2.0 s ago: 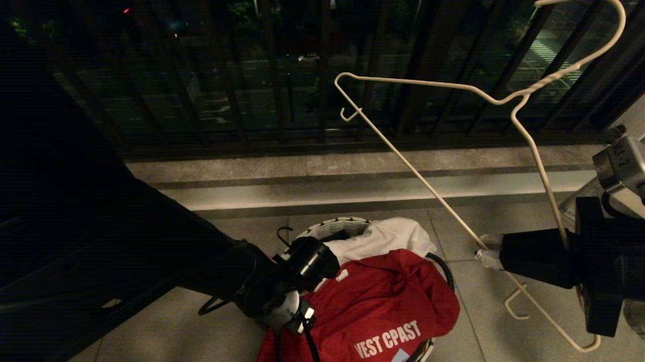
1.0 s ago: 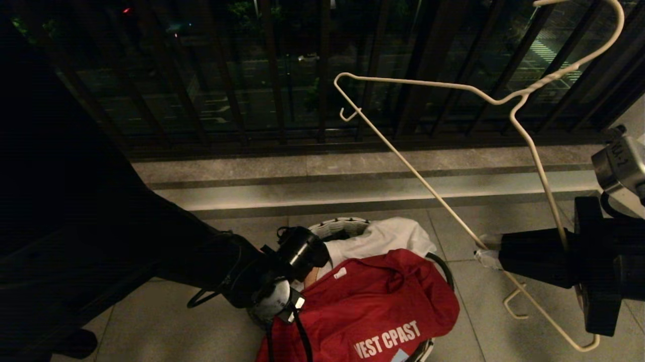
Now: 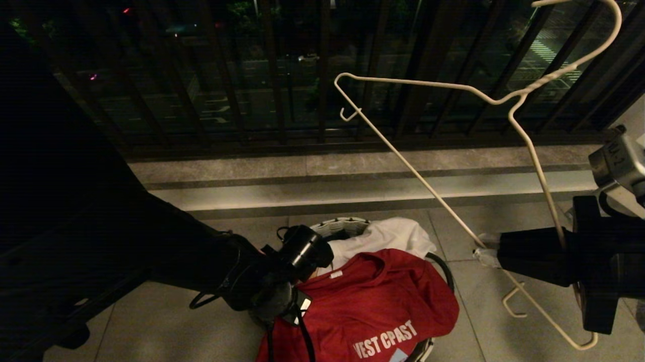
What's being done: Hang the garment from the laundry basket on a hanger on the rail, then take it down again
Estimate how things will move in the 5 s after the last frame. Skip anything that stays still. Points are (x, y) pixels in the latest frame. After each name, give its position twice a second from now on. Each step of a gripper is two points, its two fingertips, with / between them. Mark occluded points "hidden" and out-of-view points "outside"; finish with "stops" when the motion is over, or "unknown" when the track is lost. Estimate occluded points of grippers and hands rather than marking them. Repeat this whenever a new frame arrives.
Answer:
white wire hanger: (489, 166) (486, 167) (484, 169) (482, 170) (481, 171) (478, 172) (466, 182) (465, 212) (464, 234) (463, 247) (469, 250)
red printed T-shirt: (357, 316) (357, 316) (356, 316) (353, 319) (352, 324) (349, 328) (347, 328) (338, 320) (329, 309) (327, 300) (323, 291)
robot's left gripper: (292, 302)/(294, 303) (295, 303)/(296, 304) (295, 302)/(297, 303) (296, 300)/(297, 301) (297, 295)/(299, 296) (297, 295)/(298, 296) (291, 276)/(293, 277) (280, 256)/(282, 257) (273, 237)/(274, 237) (284, 210)/(285, 211) (304, 188)/(305, 188)
robot's right gripper: (485, 259)/(486, 250) (483, 259)/(484, 250) (483, 259)/(484, 250) (480, 260)/(482, 251) (479, 260)/(481, 252) (479, 261)/(480, 252) (471, 262)/(473, 254) (483, 291)/(484, 282) (493, 310)/(492, 300) (497, 324)/(496, 314) (504, 331)/(502, 320)

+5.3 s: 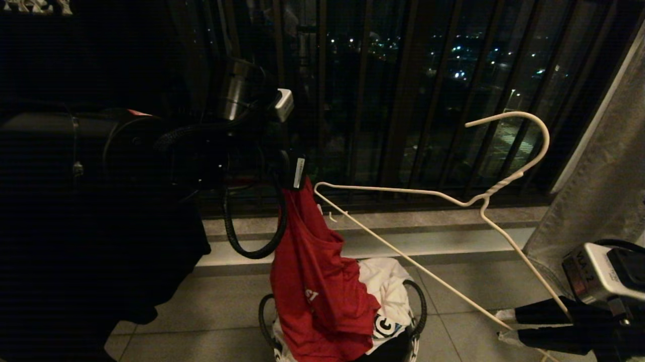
white wire hanger: (474, 251) (472, 255) (465, 246) (464, 246) (469, 233) (473, 221) (471, 219) (461, 222) (444, 233) (429, 244) (431, 246)
red printed T-shirt: (319, 285) (321, 281) (327, 280) (337, 276) (350, 270) (359, 268) (363, 269) (367, 273) (360, 280) stops
robot's left gripper: (304, 171)/(306, 172) (311, 161)/(313, 161) (323, 167)/(325, 167) (345, 155)/(347, 156) (360, 174)/(361, 175) (370, 178)/(372, 180) (405, 173)/(408, 174) (421, 198)/(423, 201) (432, 235)/(434, 239) (426, 210)/(427, 213) (434, 209)/(436, 212)
robot's right gripper: (508, 337)/(505, 325) (507, 344)/(504, 332) (497, 326)/(495, 316) (496, 325)/(494, 315) (500, 307)/(499, 297) (507, 287)/(507, 278) (505, 280)/(506, 271) (499, 279)/(500, 270) (480, 287)/(481, 277) (465, 319)/(464, 308) (465, 329)/(463, 318)

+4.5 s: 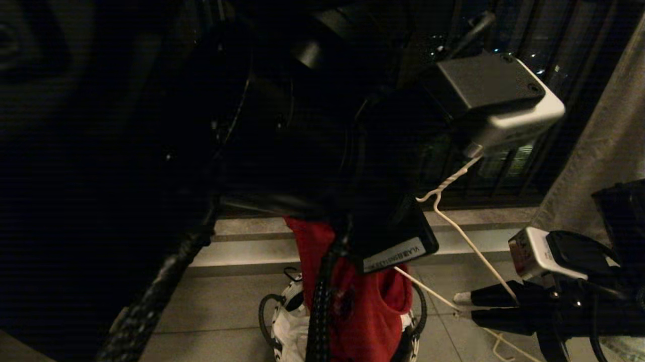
white wire hanger: (428, 244) (431, 246) (434, 247) (436, 248) (441, 245) (447, 242) (445, 241) (434, 243) (432, 240) (423, 268) (415, 314)
red printed T-shirt: (355, 287) (359, 284) (363, 282) (365, 284) (368, 285) (372, 286) (374, 287) (371, 284) (369, 278) (358, 293) (347, 322)
robot's left gripper: (426, 213)/(428, 217) (433, 208)/(435, 212) (452, 173)/(453, 176) (464, 187)/(465, 191) (481, 197)/(483, 200) (481, 196)/(483, 199) (469, 178)/(489, 213) (416, 166)/(457, 247) (312, 176)/(341, 227) (265, 142)/(266, 144) (269, 198)/(269, 200)
robot's right gripper: (465, 318)/(464, 307) (464, 328)/(463, 317) (467, 333)/(465, 321) (468, 329)/(467, 318) (473, 323)/(472, 312) (473, 323)/(472, 312) (473, 323)/(472, 312) (472, 319)/(471, 308) (471, 313)/(470, 303) (469, 337)/(467, 325) outside

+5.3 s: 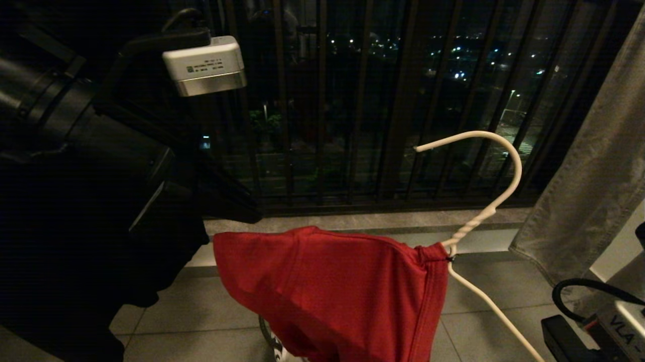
white wire hanger: (418, 324) (428, 333) (434, 337) (440, 340) (461, 335) (482, 329) (487, 327) (484, 325) (484, 321) (484, 318) (474, 304)
red printed T-shirt: (347, 328) (352, 334) (356, 336) (359, 338) (375, 333) (391, 328) (394, 326) (392, 324) (391, 323) (389, 322) (380, 318)
robot's left gripper: (270, 209)/(273, 222) (272, 210)/(277, 264) (288, 205)/(295, 272) (320, 211)/(332, 275) (317, 216)/(329, 277) (326, 221)/(339, 287) (328, 230)/(338, 297) (330, 251)/(333, 269) (330, 254)/(332, 264) (331, 252)/(332, 262) (323, 248)/(325, 258)
robot's right gripper: outside outside outside outside outside outside outside outside outside outside outside/(508, 332)

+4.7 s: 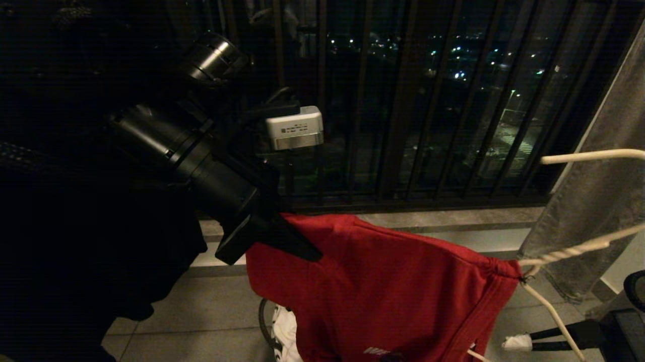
white wire hanger: (484, 317) (465, 294) (443, 266) (412, 227) (387, 203) (384, 198) (383, 169) (379, 145) (375, 154) (378, 161) (375, 155)
red printed T-shirt: (388, 322) (373, 315) (357, 305) (335, 288) (316, 276) (314, 272) (318, 258) (320, 249) (317, 254) stops
robot's left gripper: (329, 251)/(331, 260) (316, 252)/(317, 261) (304, 240)/(306, 248) (289, 227)/(291, 234) (266, 211)/(268, 217) (262, 216)/(264, 223) (268, 201)/(271, 207) (271, 200)/(275, 204) (271, 204)/(276, 208) (281, 209)/(286, 213) (278, 205)/(282, 209)
robot's right gripper: outside/(513, 351) outside/(504, 310) outside/(506, 269) (531, 324)/(524, 235) (541, 268)/(540, 228) (550, 210)/(550, 209) (545, 176)/(545, 176) (517, 169)/(517, 169) (496, 176)/(497, 175) (505, 174)/(505, 174) (487, 194)/(487, 194)

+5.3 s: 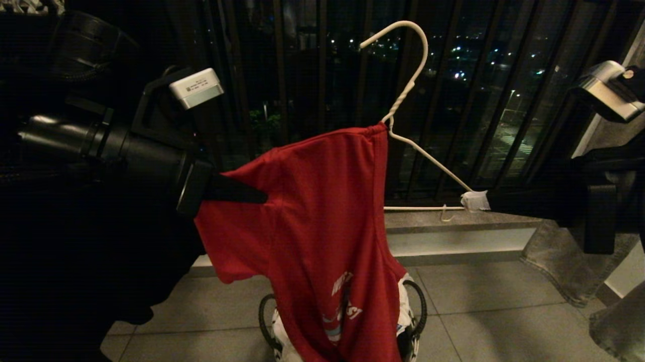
white wire hanger: (369, 147) (366, 131) (363, 126) (361, 120) (357, 116) (356, 114) (357, 112) (342, 95) (334, 88) stops
red printed T-shirt: (312, 247) (311, 237) (310, 234) (307, 230) (303, 228) (301, 227) (300, 226) (289, 214) (283, 209) stops
robot's left gripper: (271, 198)/(275, 201) (270, 188)/(274, 191) (268, 185)/(272, 188) (263, 183)/(268, 186) (261, 182)/(265, 185) (259, 182)/(264, 185) (259, 179)/(264, 182) (246, 162)/(251, 164) stops
robot's right gripper: (472, 206)/(472, 205) (452, 237)/(452, 236) (418, 239)/(418, 239) (413, 238)/(415, 236) (408, 250)/(425, 237) (399, 241)/(423, 229) (391, 252)/(419, 237) (383, 261)/(415, 244) (379, 245)/(411, 233) (391, 235)/(423, 224) (382, 220)/(414, 216)

